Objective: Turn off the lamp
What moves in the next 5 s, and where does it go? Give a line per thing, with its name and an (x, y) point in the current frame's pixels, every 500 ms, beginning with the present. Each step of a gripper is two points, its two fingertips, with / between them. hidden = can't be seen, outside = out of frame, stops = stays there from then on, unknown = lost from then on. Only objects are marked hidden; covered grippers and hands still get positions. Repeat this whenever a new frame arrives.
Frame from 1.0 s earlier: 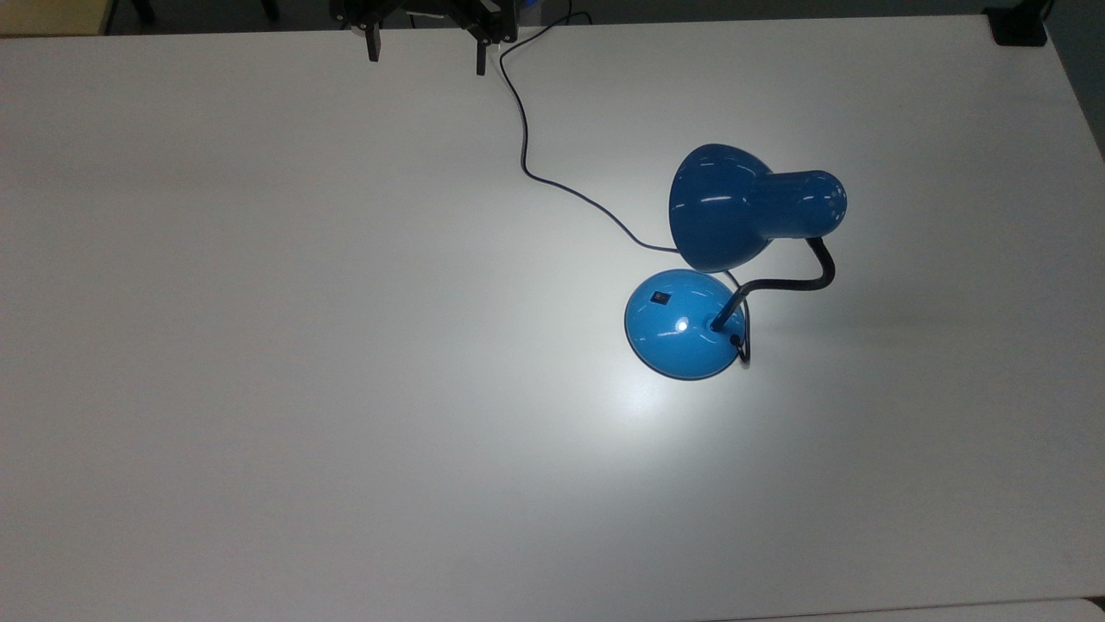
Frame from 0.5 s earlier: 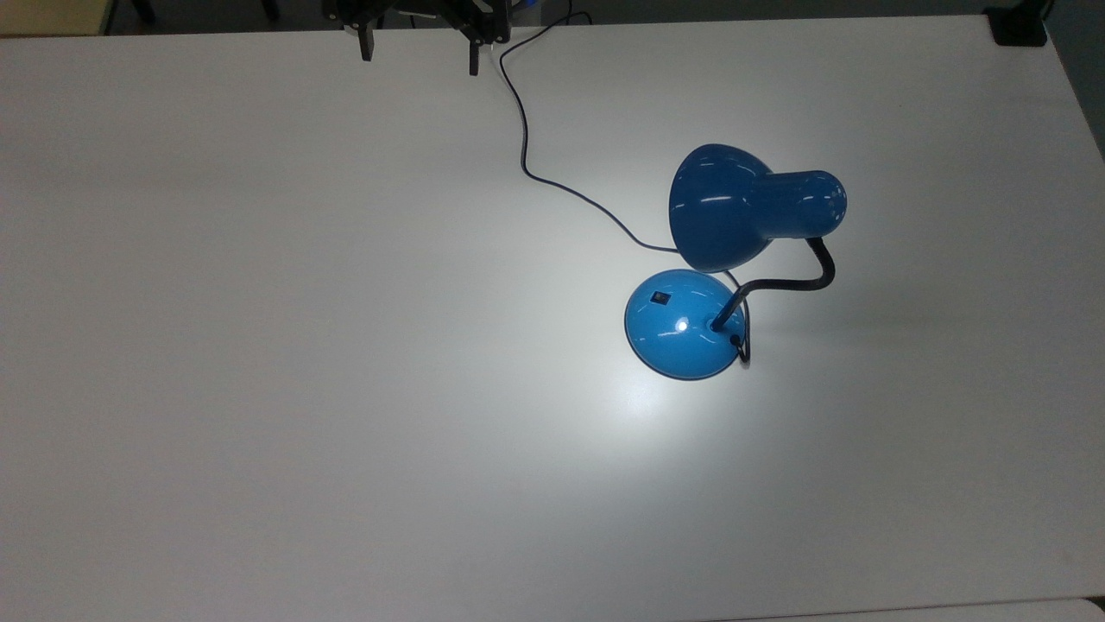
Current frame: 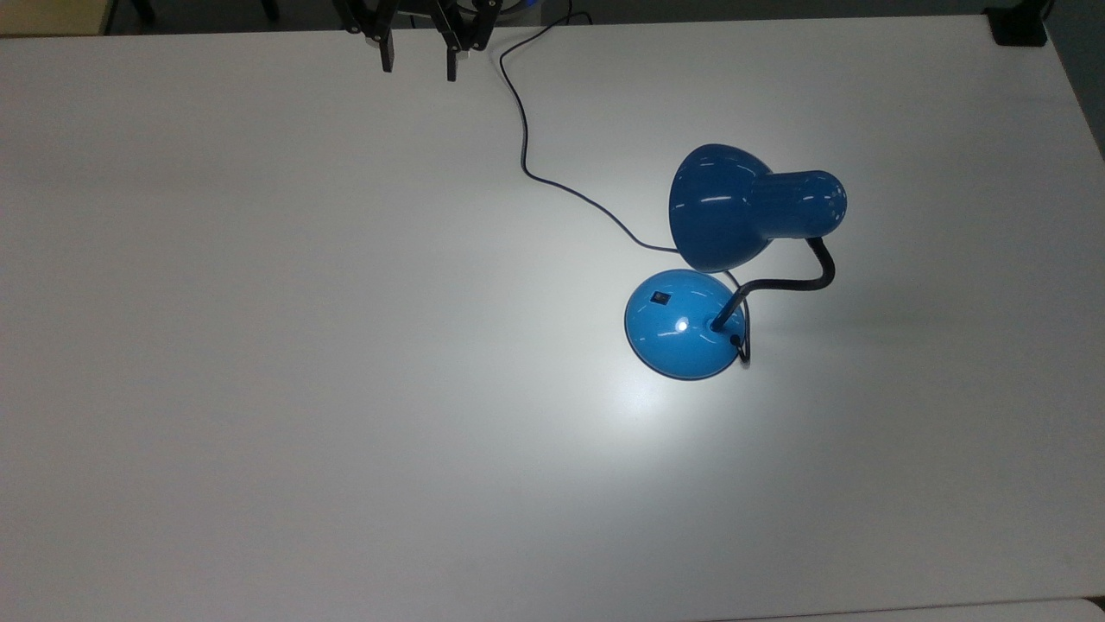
gripper: (395, 71)/(451, 79) (425, 78)/(426, 78) (476, 116)/(477, 116) (564, 184)/(564, 184) (613, 248)/(614, 248) (637, 283)/(637, 283) (657, 293)/(658, 293) (663, 304)/(664, 303) (661, 305)/(661, 305) (643, 306)/(643, 305) (591, 283)/(592, 282)

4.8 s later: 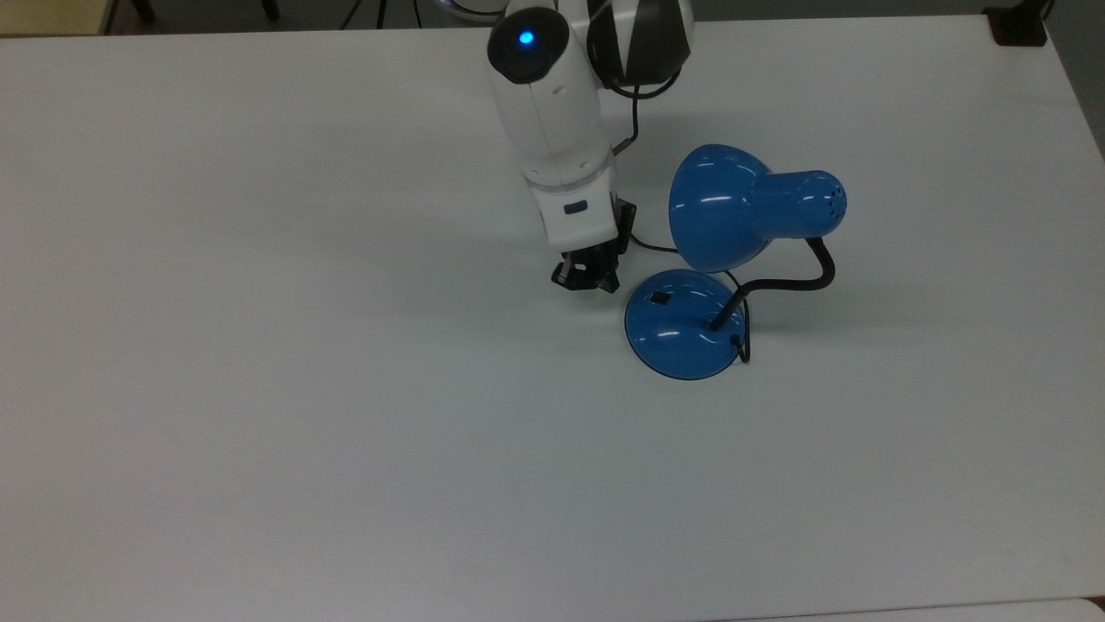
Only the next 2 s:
gripper: (610, 294)/(610, 294) (522, 240)/(523, 240) (456, 153)/(457, 153) (429, 95)/(430, 95) (428, 71)/(455, 73)

